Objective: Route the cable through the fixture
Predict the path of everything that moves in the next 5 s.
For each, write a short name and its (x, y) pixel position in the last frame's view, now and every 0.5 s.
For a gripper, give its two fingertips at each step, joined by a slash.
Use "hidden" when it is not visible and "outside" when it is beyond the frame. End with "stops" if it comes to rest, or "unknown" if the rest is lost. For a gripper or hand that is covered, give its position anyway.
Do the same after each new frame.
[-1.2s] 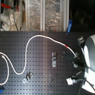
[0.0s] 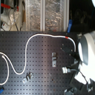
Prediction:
robot's right gripper: (77, 59)/(77, 58) (76, 59)/(77, 58) (75, 61)/(75, 60) (72, 60)/(72, 60) (70, 59)/(70, 58) (71, 62)/(71, 61) (71, 63)/(72, 62) (71, 62)/(72, 61) (71, 56)/(72, 56) (72, 57)/(72, 56) (72, 57)/(72, 56)

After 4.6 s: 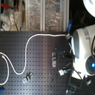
robot's right gripper: (72, 57)/(72, 56) (72, 57)/(72, 57) (73, 58)/(74, 57) (74, 57)/(74, 57) (73, 57)/(74, 57) (71, 57)/(71, 56) (72, 59)/(72, 59) (72, 60)/(72, 59) (71, 59)/(71, 59) (70, 59)/(71, 59) (68, 59)/(69, 59)

